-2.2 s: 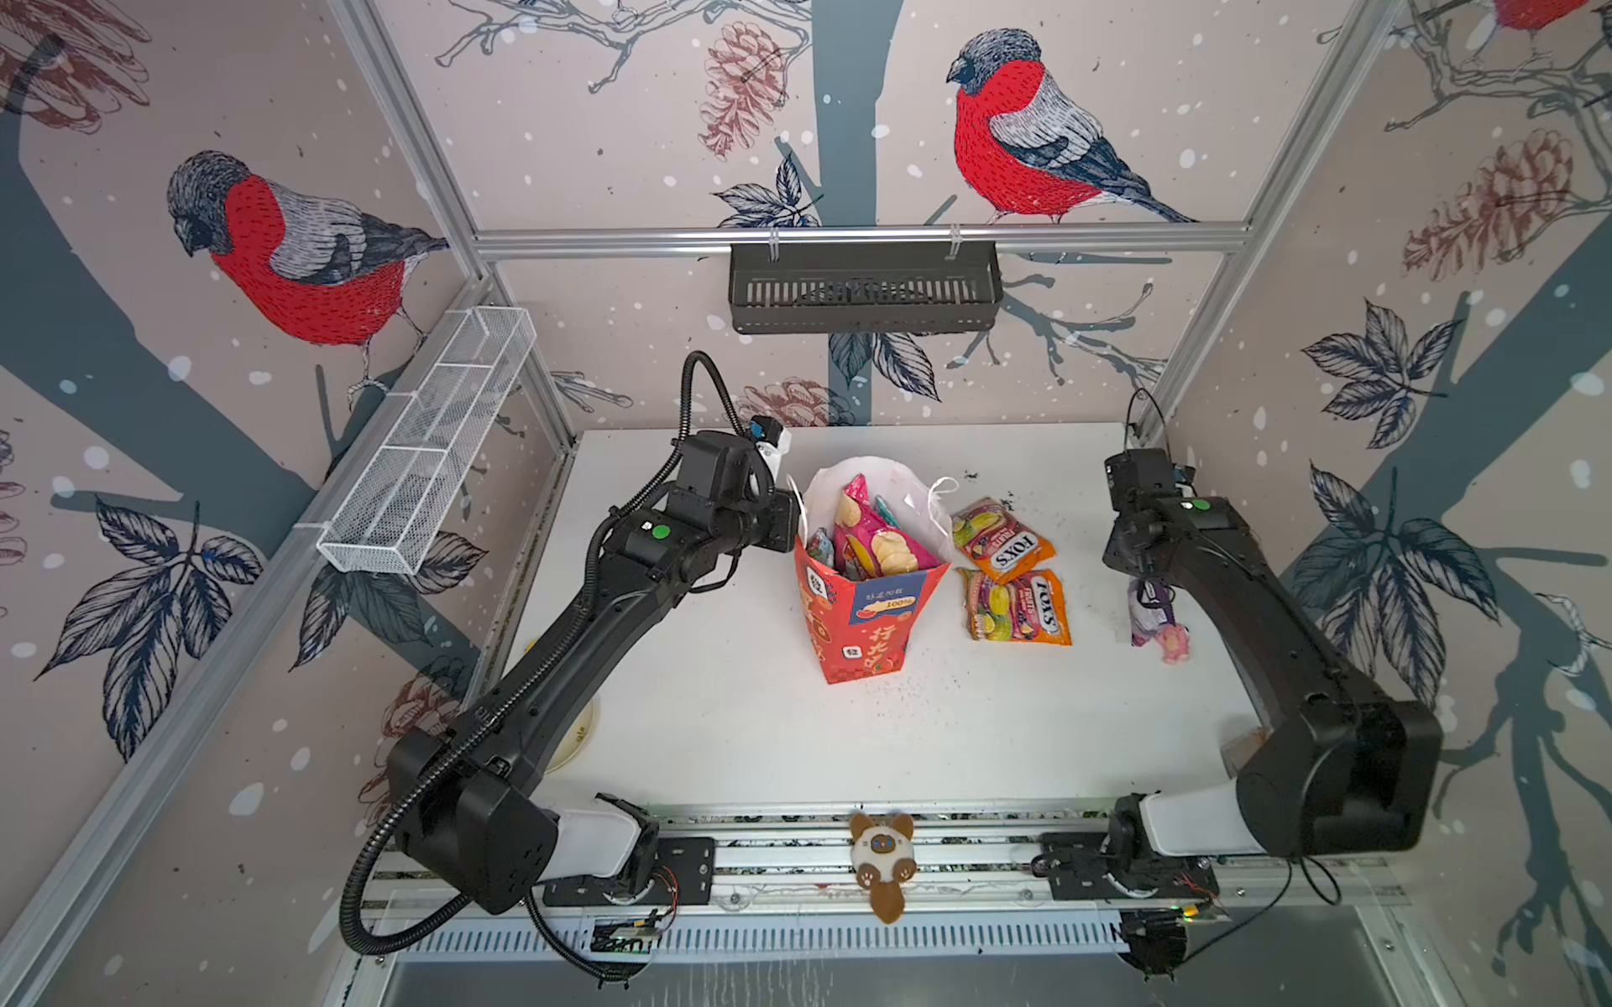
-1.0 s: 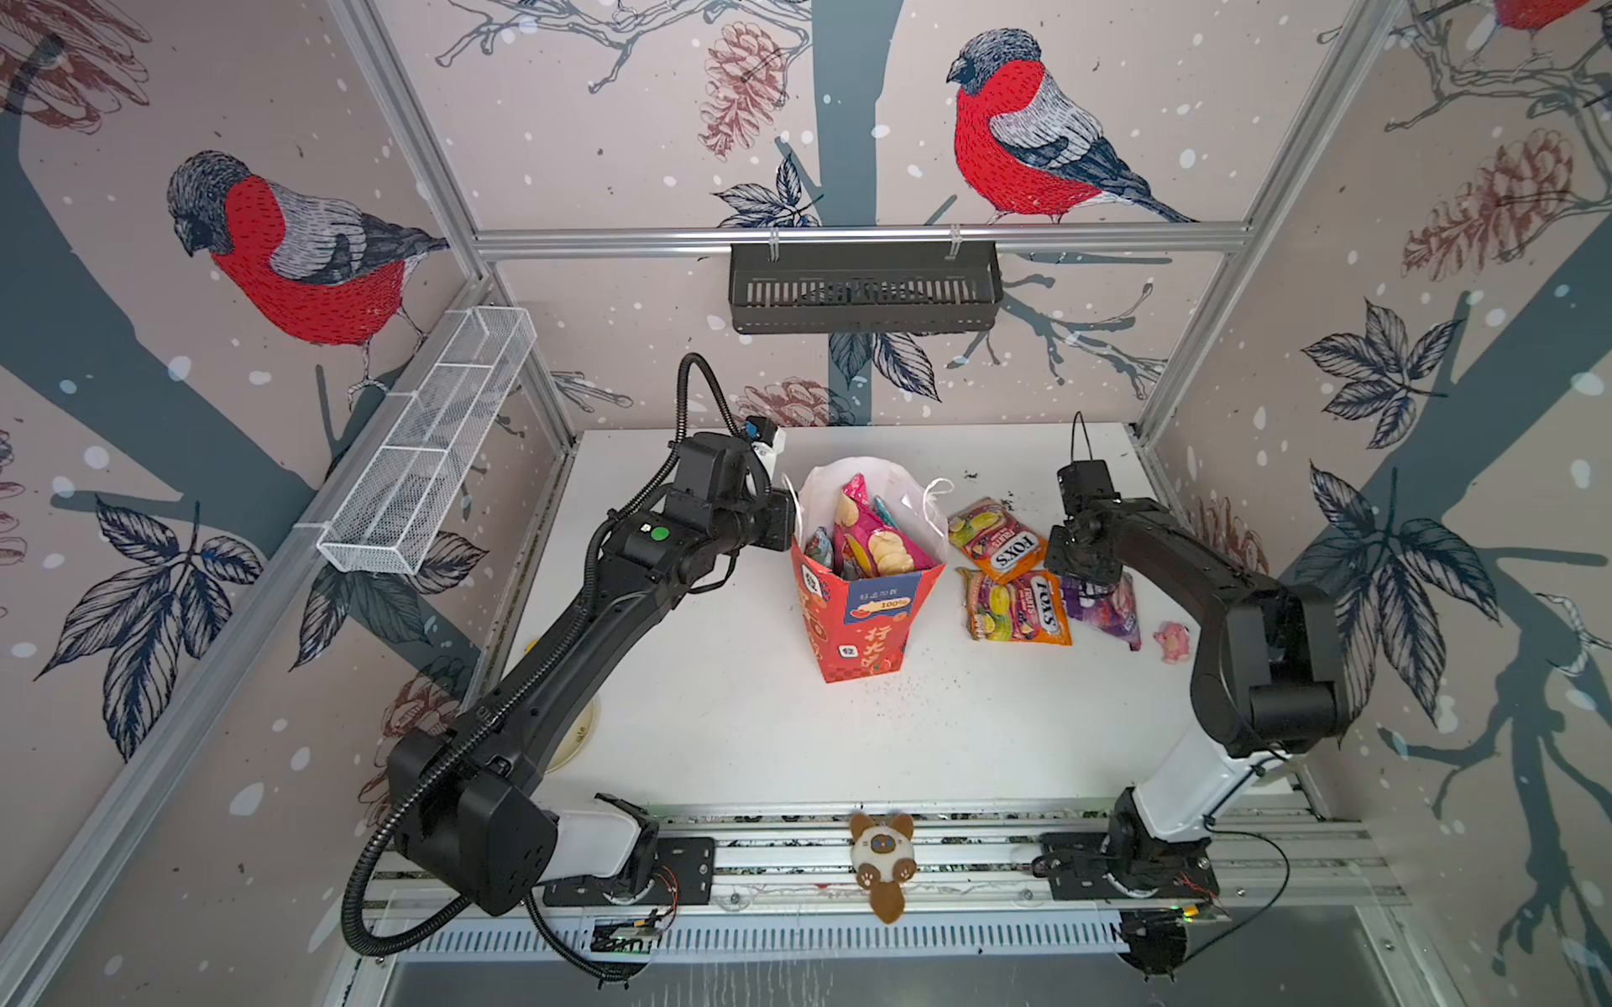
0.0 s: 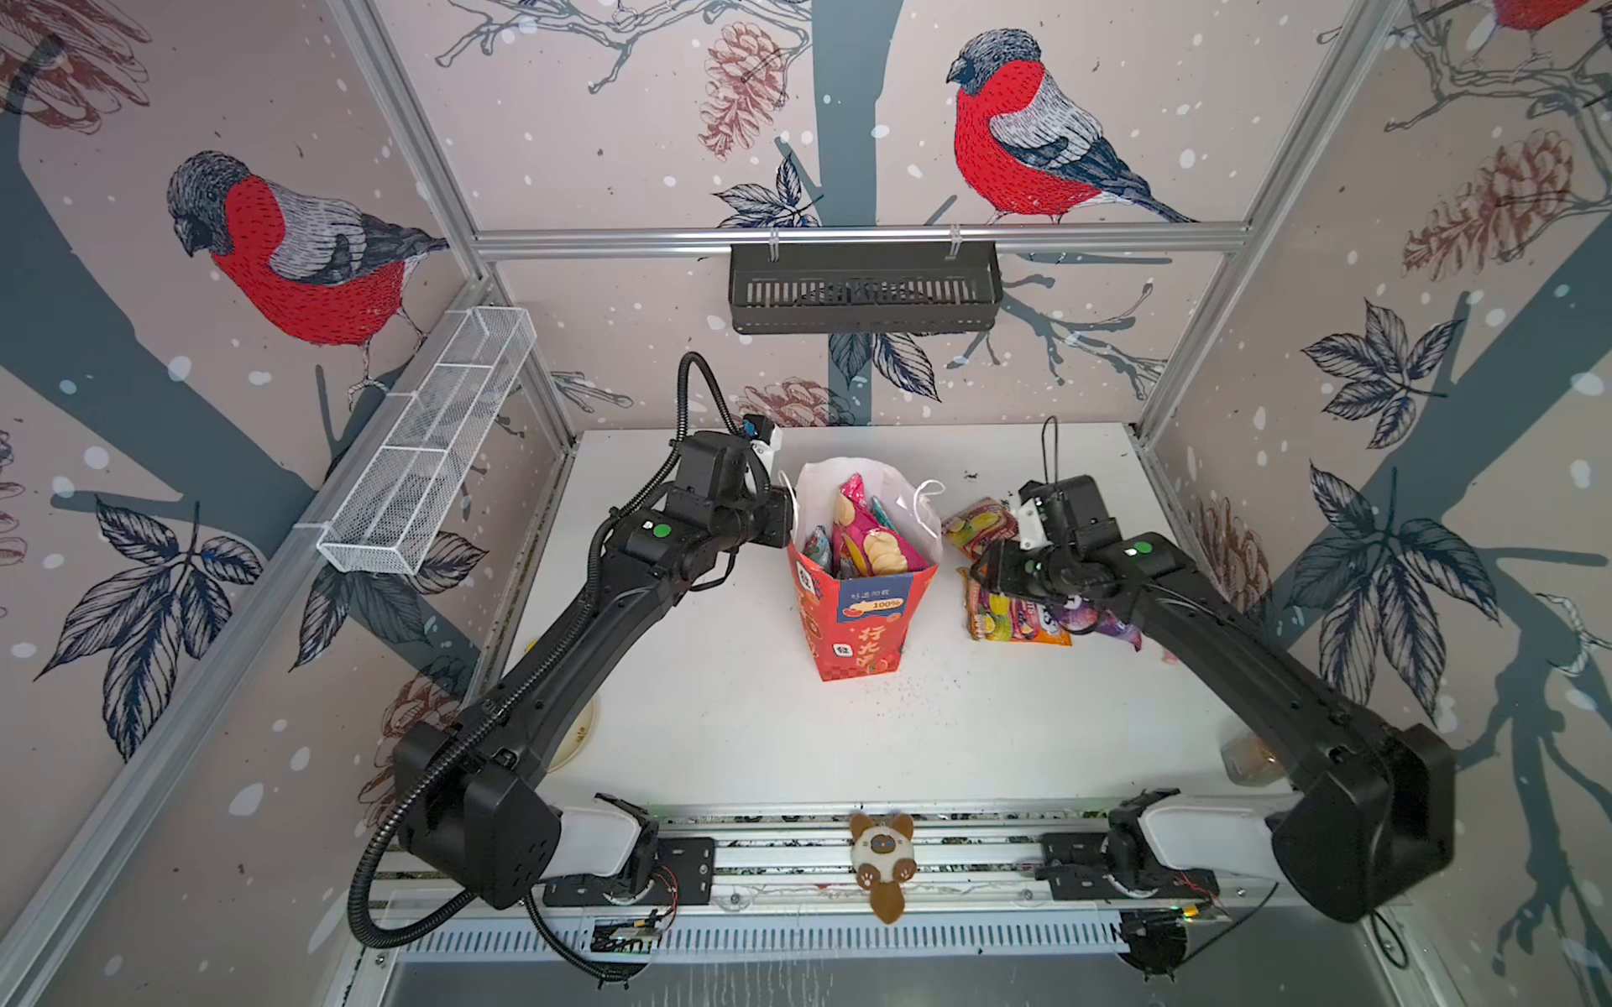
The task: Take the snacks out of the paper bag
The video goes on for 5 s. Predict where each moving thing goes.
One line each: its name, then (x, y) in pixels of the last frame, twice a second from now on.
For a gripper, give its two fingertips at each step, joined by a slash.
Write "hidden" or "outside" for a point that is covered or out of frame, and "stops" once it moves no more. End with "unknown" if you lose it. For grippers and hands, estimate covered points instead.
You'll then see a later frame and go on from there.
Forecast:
pink Lay's chip bag: (864, 536) (851, 532) (842, 529) (839, 529) (836, 530) (836, 534) (836, 534) (836, 534) (836, 535) (835, 528) (832, 509)
right gripper: (975, 569)/(990, 587) (931, 578)/(943, 594) (891, 557)/(905, 579) (858, 490)/(881, 529) (826, 453)/(856, 499) (807, 524)/(837, 541) (809, 524)/(839, 539) (811, 526)/(838, 539) (813, 527)/(833, 537) (816, 516)/(828, 522) (816, 484)/(826, 492)

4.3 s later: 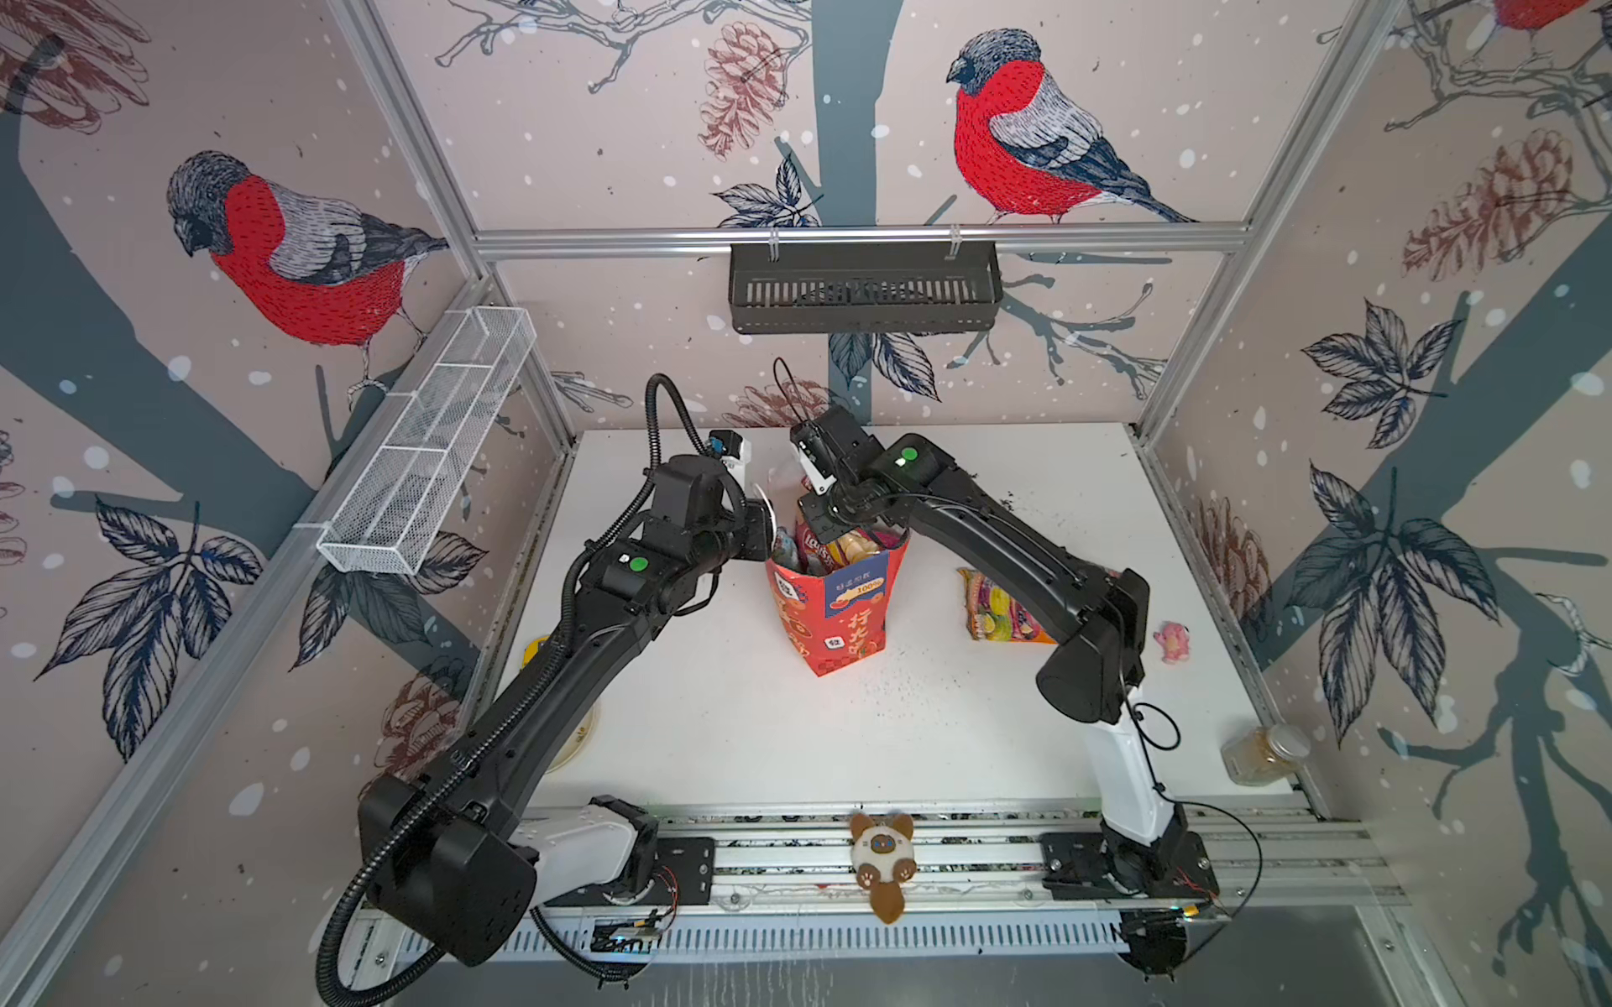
pink Lay's chip bag: (836, 536) (833, 517) (830, 497) (860, 475) (940, 448) (1019, 421) (1026, 426) (985, 452) (943, 478) (926, 499) (925, 518)
right gripper: (816, 529)/(829, 534) (816, 497)/(827, 504) (816, 465)/(825, 474) (849, 438)/(856, 448) (932, 418)/(938, 429) (1015, 398)/(1020, 410) (1025, 403)/(1030, 414) (986, 424)/(991, 434) (947, 445)/(952, 453) (933, 468)/(939, 478) (936, 493)/(942, 506)

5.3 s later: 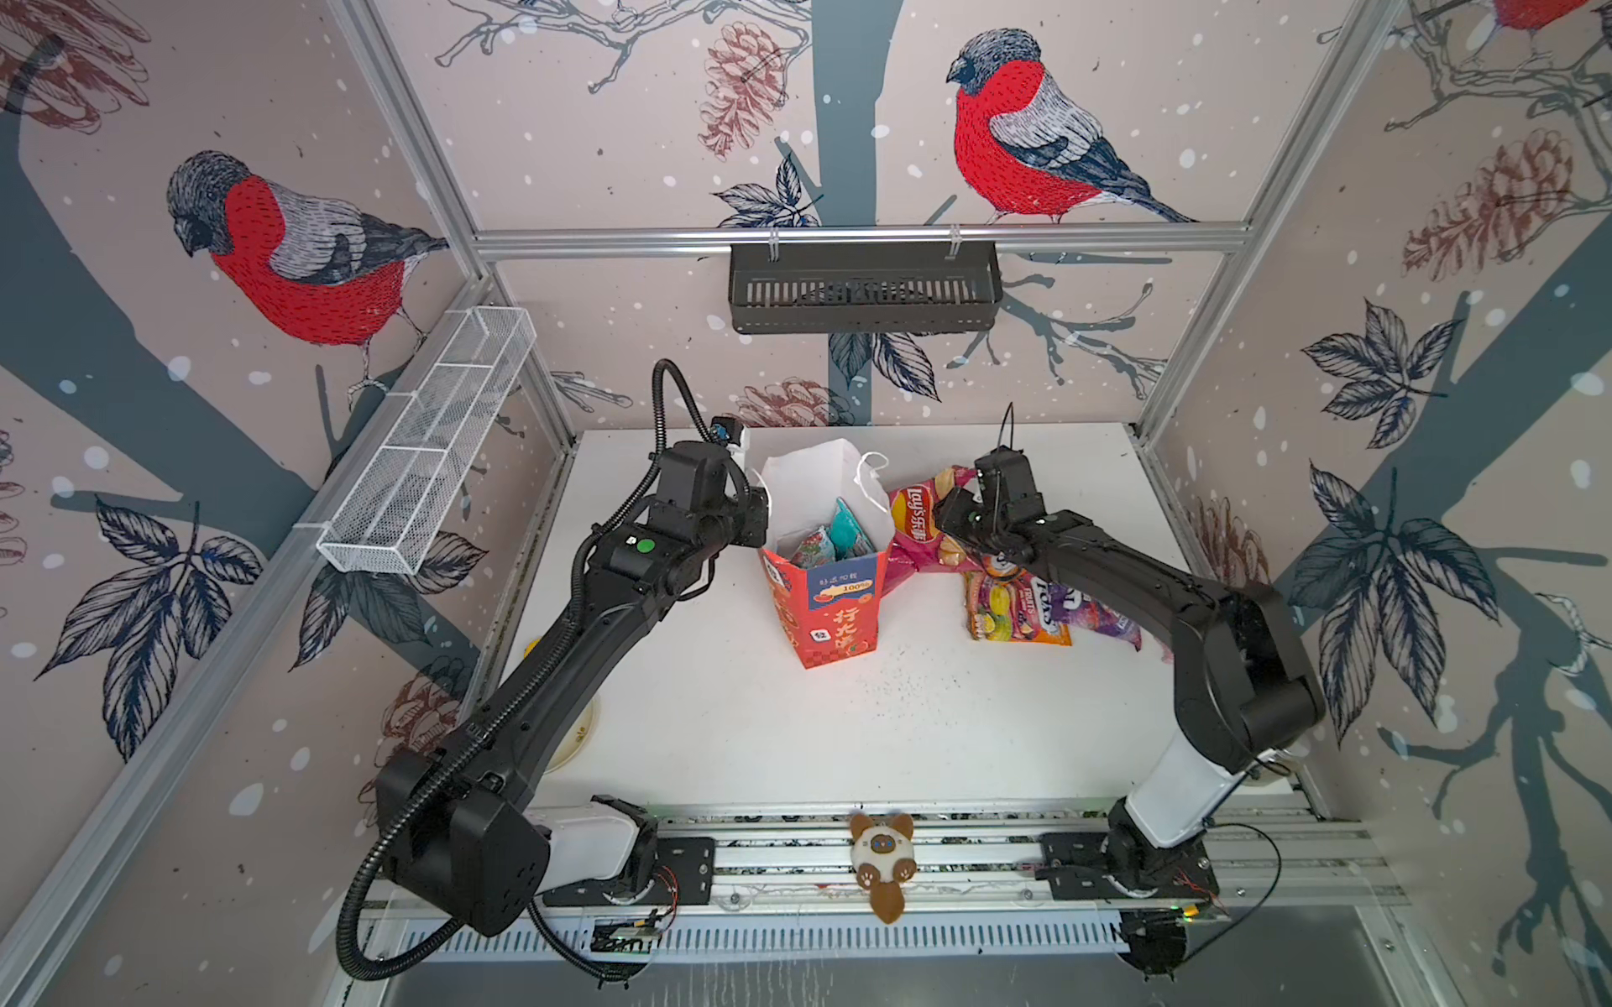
red paper bag: (826, 556) (819, 549) (812, 543) (819, 539) (810, 534) (808, 545) (806, 557) (791, 559) (793, 563) (799, 569) (801, 574)
teal Fox's candy packet: (839, 539) (834, 536) (830, 534) (840, 535) (828, 534) (809, 554) (803, 570) (801, 563) (803, 571) (805, 584) (803, 592)
teal candy packet: (816, 554) (811, 549) (807, 545) (817, 540) (810, 536) (808, 562) (807, 582) (796, 573) (794, 581) (796, 592) (793, 599)
left gripper: (763, 519)/(768, 519) (764, 505)/(769, 505) (765, 491)/(770, 491) (774, 475)/(780, 475) (780, 468)/(785, 468) (798, 489)/(803, 489) (811, 508)/(816, 508) (807, 506)/(812, 506) (817, 520)/(822, 520) (831, 537)/(836, 537) (836, 544)/(841, 544)
right gripper: (937, 509)/(944, 524) (930, 478)/(943, 502) (923, 447)/(942, 480) (903, 423)/(927, 462) (865, 444)/(892, 480) (849, 509)/(872, 538) (840, 555)/(859, 579) (822, 567)/(840, 590) (822, 580)/(843, 605) (827, 594)/(851, 623) (814, 604)/(839, 629)

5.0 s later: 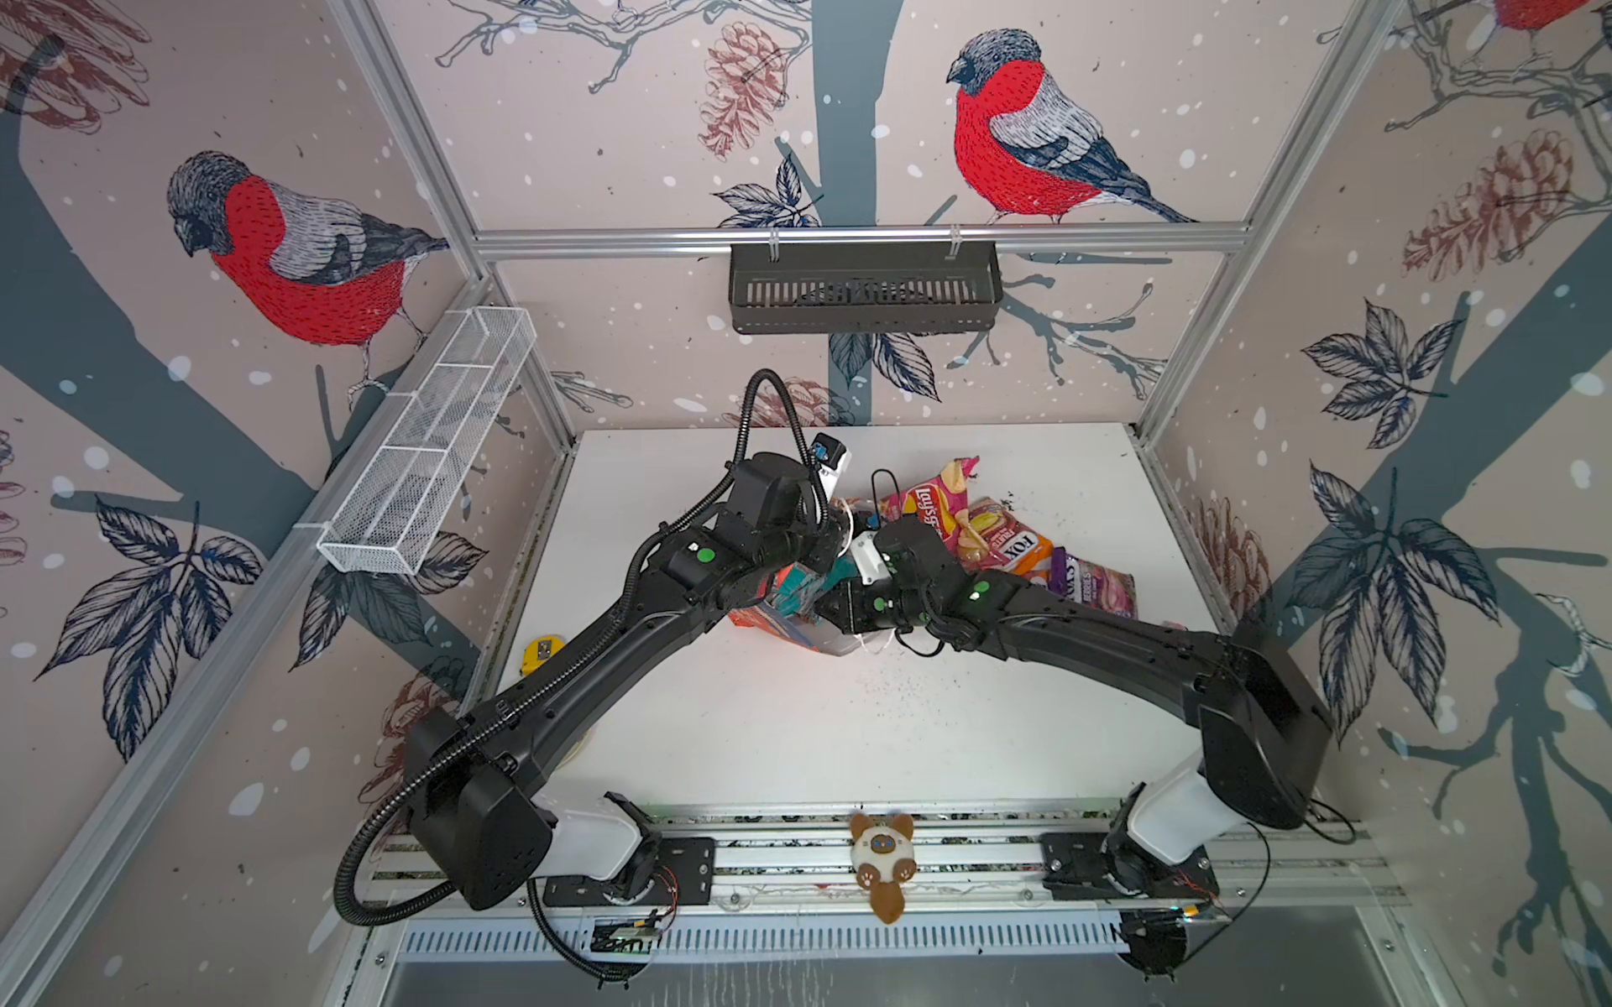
left gripper: (836, 544)/(841, 544) (834, 551)/(839, 551) (831, 554)/(836, 554) (829, 545)/(834, 545) (829, 541)/(834, 541) (827, 537)/(832, 537) (826, 534)/(831, 534) (831, 533)/(836, 533) (828, 531)/(833, 531) (821, 527)/(826, 527) (811, 518)/(816, 518)
right gripper: (814, 604)/(839, 629) (851, 634)/(882, 665) (884, 569)/(917, 612) (840, 583)/(866, 618) (812, 616)/(832, 641) (796, 611)/(814, 636) (785, 599)/(805, 626) (779, 593)/(798, 623) (781, 589)/(797, 615) (784, 584)/(795, 604) (800, 568)/(808, 580)

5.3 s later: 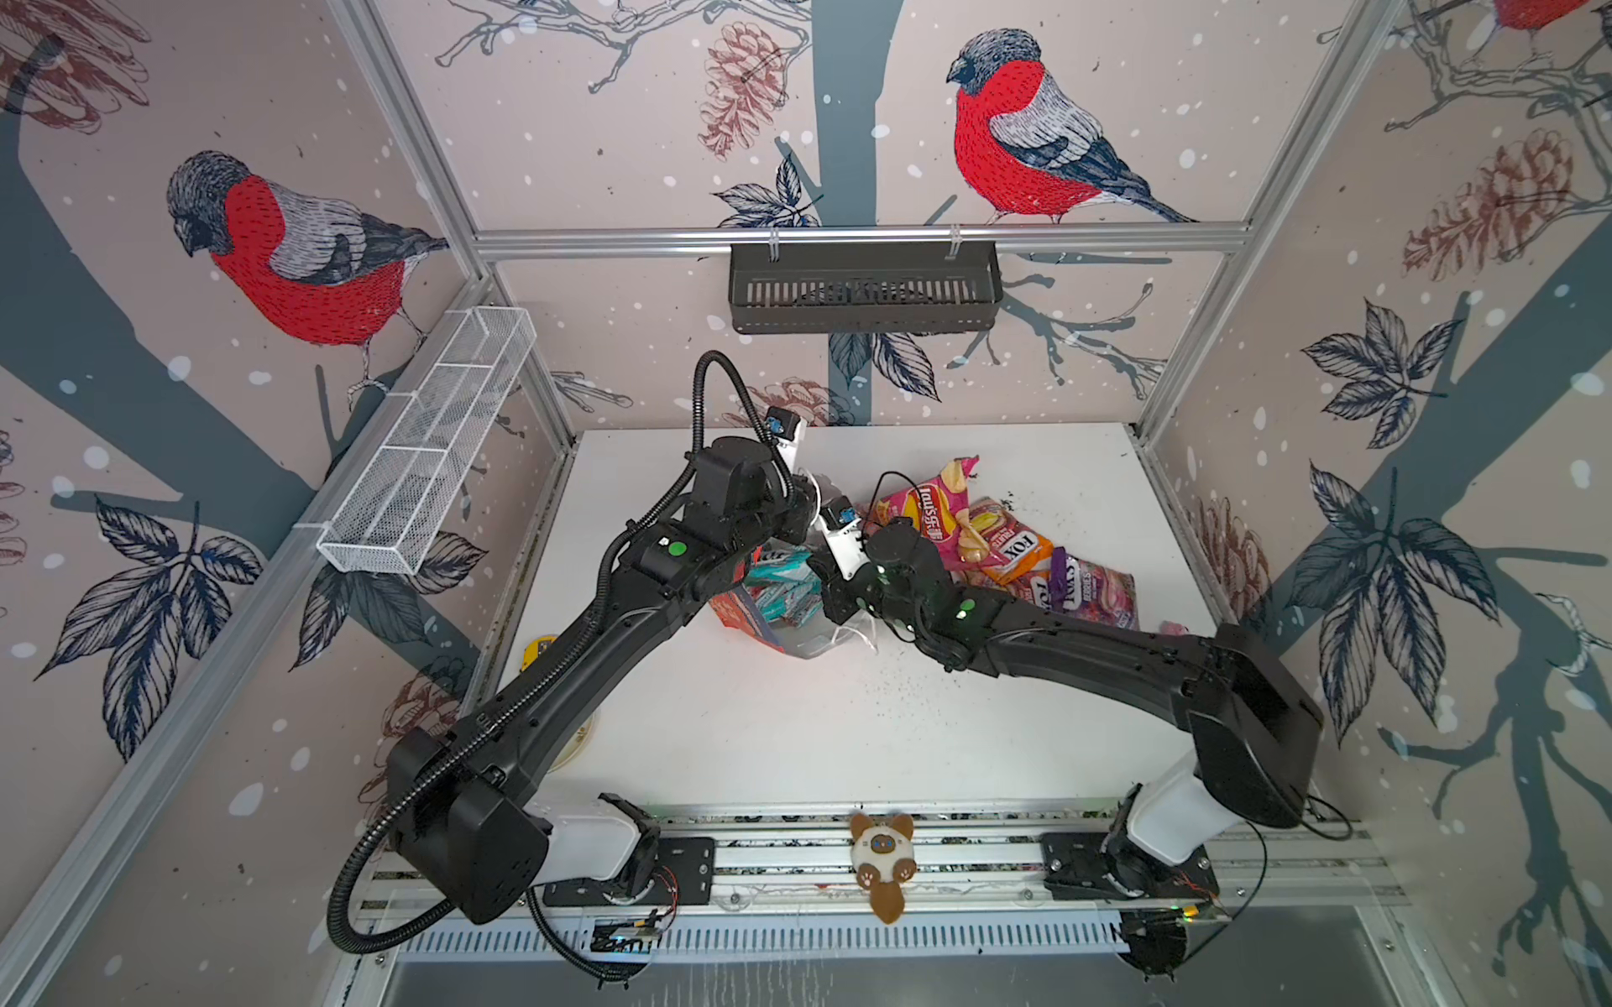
teal Fox's candy packet: (788, 584) (799, 557) (838, 510) (898, 507) (928, 569) (932, 621) (927, 637) (919, 662) stops
teal candy packet: (781, 599) (781, 588) (778, 573) (768, 560) (767, 563) (773, 572) (776, 577) (776, 579) (776, 580) (780, 584) (787, 594)
left gripper: (806, 514)/(811, 514) (795, 508)/(800, 508) (780, 503)/(785, 503) (766, 502)/(771, 502) (762, 502)/(767, 502) (765, 501)/(770, 501) (769, 502)/(774, 502) (771, 503)/(776, 503) (774, 505)/(779, 505) (782, 511)/(787, 511) (802, 524)/(807, 524)
right gripper: (811, 556)/(819, 566) (836, 535)/(842, 545) (881, 496)/(886, 506) (937, 498)/(943, 509) (957, 565)/(962, 575) (944, 620)/(949, 630) (928, 637)/(933, 647) (929, 667)/(934, 677) (927, 668)/(939, 690) (913, 621)/(934, 652) (841, 580)/(869, 614)

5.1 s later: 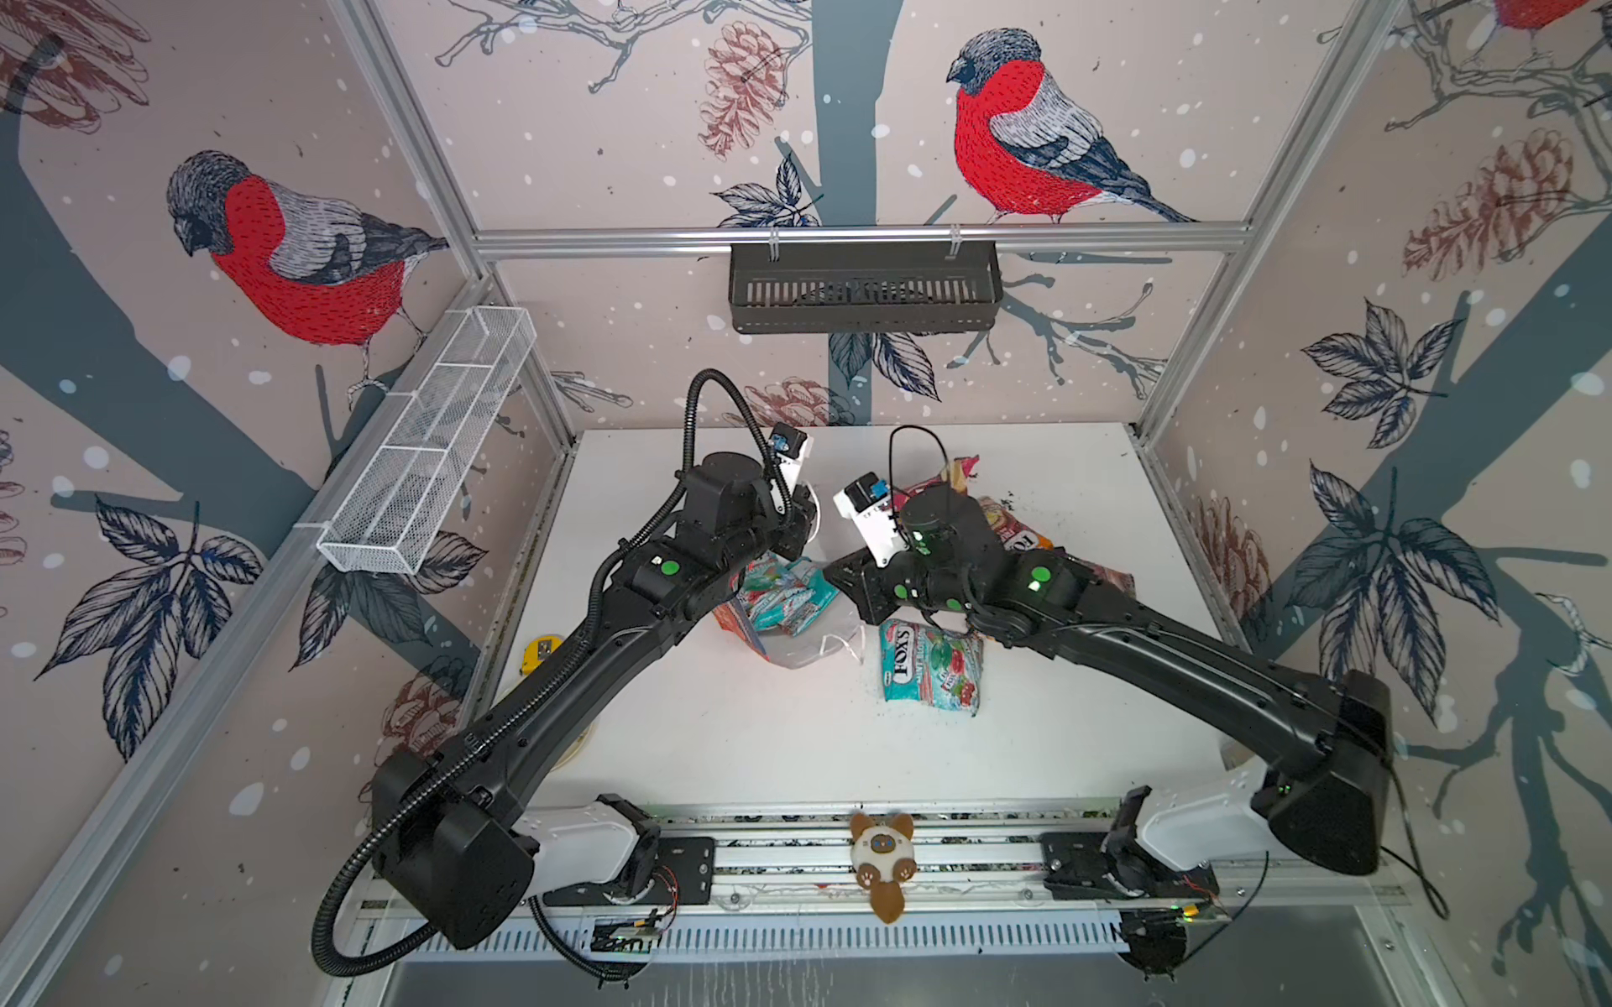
teal candy packet: (788, 597) (788, 602) (791, 602) (783, 599) (796, 604) (796, 594) hidden (782, 581) (787, 575) (794, 568) (806, 566)
right gripper: (826, 571)/(856, 607) (821, 629)/(846, 660) (816, 617)/(839, 647) (809, 597)/(826, 627) (816, 597)/(831, 624) (804, 588)/(820, 610) (798, 580)/(813, 603) (799, 570)/(812, 593) (805, 553)/(815, 574) (815, 535)/(822, 550) (819, 521)/(826, 534)

